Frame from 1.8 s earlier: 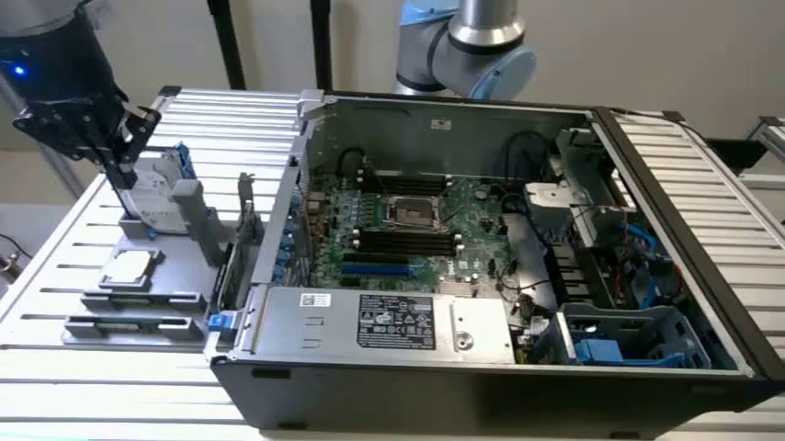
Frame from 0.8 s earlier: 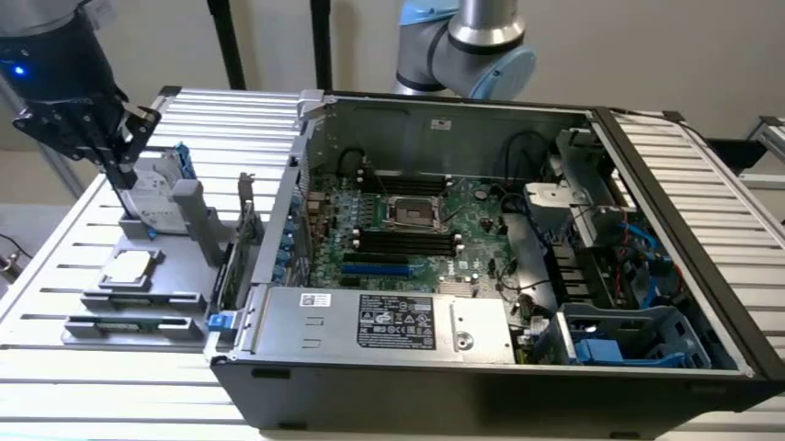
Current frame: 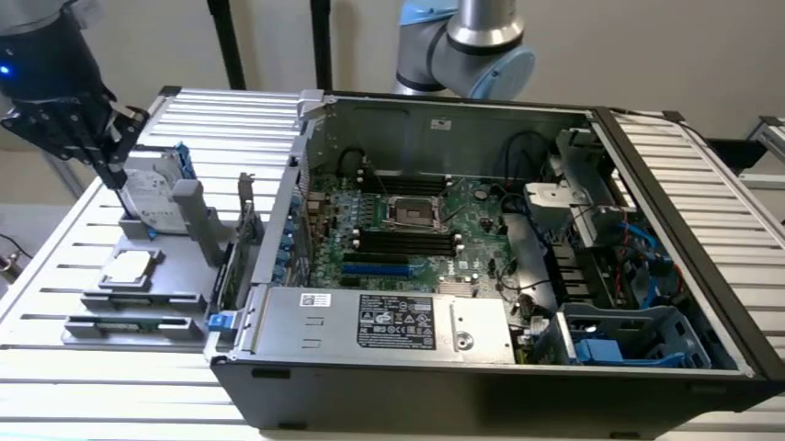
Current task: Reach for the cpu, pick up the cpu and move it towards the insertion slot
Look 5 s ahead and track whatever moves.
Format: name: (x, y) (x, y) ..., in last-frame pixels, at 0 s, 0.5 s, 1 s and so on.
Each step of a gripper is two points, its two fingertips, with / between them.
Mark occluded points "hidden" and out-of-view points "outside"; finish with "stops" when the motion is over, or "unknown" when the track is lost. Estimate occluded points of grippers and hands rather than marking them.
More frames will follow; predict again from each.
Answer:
gripper: (118, 185)/(117, 185) (96, 184)/(96, 184) (80, 184)/(80, 184) (82, 184)/(78, 184) (92, 184)/(67, 183) (102, 185)/(59, 184) (109, 189)/(57, 188) (112, 195)/(62, 194) (115, 202)/(66, 201) (118, 208)/(69, 207) (121, 214)/(73, 213)

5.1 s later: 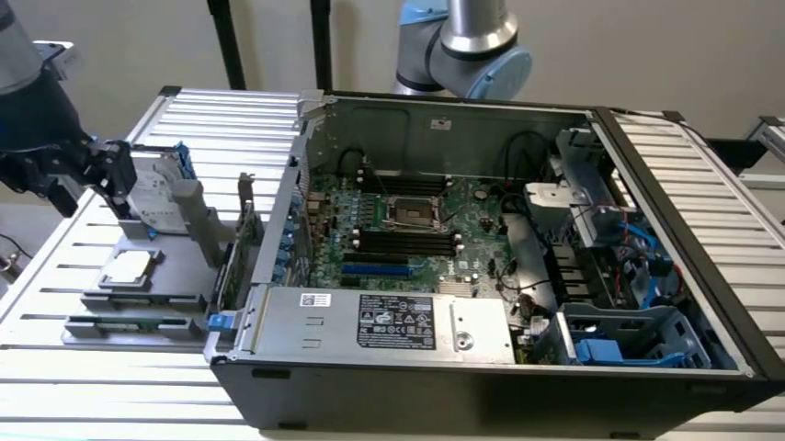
gripper: (122, 215)/(73, 214) (124, 221)/(77, 220) (127, 227)/(80, 226) (130, 233)/(83, 232) (132, 239)/(86, 238) (136, 244)/(87, 244) (140, 250)/(89, 249) (143, 256)/(93, 255) (146, 260)/(96, 260) (148, 264)/(99, 263) (150, 266)/(101, 265)

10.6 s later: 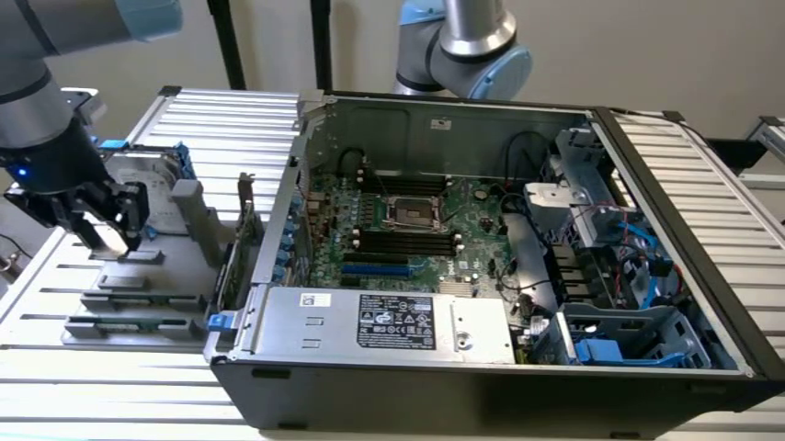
square silver CPU: (109, 239) (111, 227) (113, 214) (115, 202) (120, 190) (135, 178) (150, 165) (170, 163) (190, 160) (212, 159) (235, 158)
gripper: (133, 246)/(96, 245) (128, 234)/(90, 233) (127, 222)/(87, 221) (133, 209)/(92, 208) (145, 195)/(103, 194) (159, 180)/(116, 179) (178, 173)/(134, 172) (198, 168)/(154, 167) (219, 165)/(175, 163) (241, 162)/(197, 161) (263, 161)/(219, 159)

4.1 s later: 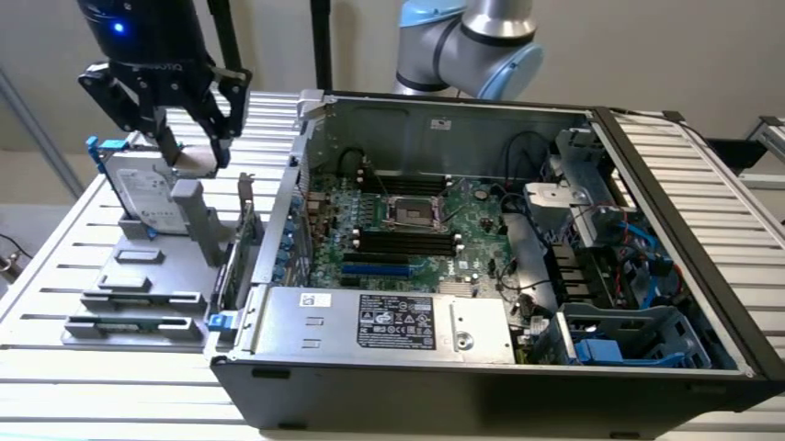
square silver CPU: (194, 159) (217, 158) (240, 157) (263, 157) (286, 156) (306, 154) (326, 153) (346, 151) (365, 149) (377, 144) (389, 138)
gripper: (223, 164)/(179, 162) (245, 162)/(201, 160) (267, 161)/(223, 159) (289, 161)/(245, 159) (311, 161)/(268, 160) (333, 162)/(290, 160) (355, 161)/(312, 160) (373, 158)/(331, 157) (387, 154)/(346, 152) (400, 148)/(360, 147) (413, 143)/(373, 142)

